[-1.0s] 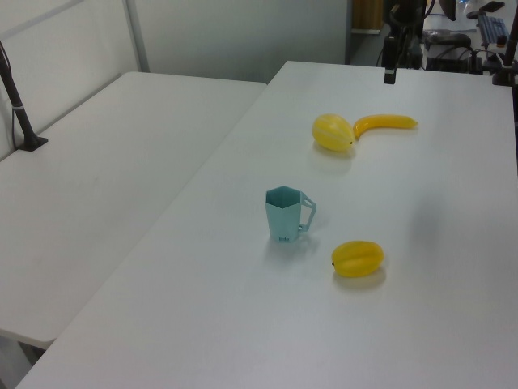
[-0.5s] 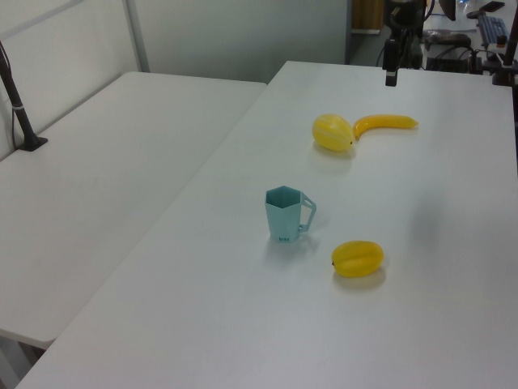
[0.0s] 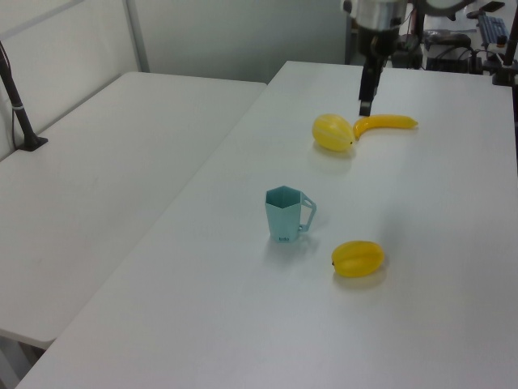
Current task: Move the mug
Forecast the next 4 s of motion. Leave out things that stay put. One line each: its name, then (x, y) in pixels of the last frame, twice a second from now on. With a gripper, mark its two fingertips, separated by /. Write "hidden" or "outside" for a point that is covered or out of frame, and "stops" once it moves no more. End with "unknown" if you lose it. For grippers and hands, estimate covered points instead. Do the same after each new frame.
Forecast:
light blue hexagonal mug: (287, 213) (287, 213) (287, 213) (285, 212) (294, 181) (342, 169) (372, 170) stops
gripper: (371, 99)/(365, 118) (327, 157)/(326, 180) (310, 203)/(309, 226) (306, 214)/(305, 221) (309, 188)/(307, 195) (363, 165)/(360, 171) (393, 172)/(390, 180) (405, 158)/(397, 181) (393, 100)/(381, 118)

